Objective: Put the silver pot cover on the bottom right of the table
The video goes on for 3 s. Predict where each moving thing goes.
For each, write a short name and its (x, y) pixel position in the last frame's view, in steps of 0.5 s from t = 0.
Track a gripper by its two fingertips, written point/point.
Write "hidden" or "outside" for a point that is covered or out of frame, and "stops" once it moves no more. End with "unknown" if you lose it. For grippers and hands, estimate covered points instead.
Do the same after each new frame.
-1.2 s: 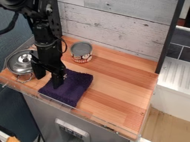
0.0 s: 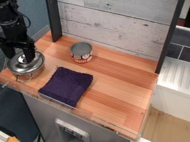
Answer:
silver pot lid: (26, 62) (25, 61) (27, 60) (40, 55) (87, 69) (104, 90) (114, 102)
black robot gripper: (10, 58)/(30, 62) (17, 60)/(31, 63) (24, 59)/(34, 61) (37, 53)/(46, 57) (83, 66)/(93, 72) (100, 85)/(108, 91) (110, 96)/(118, 103)

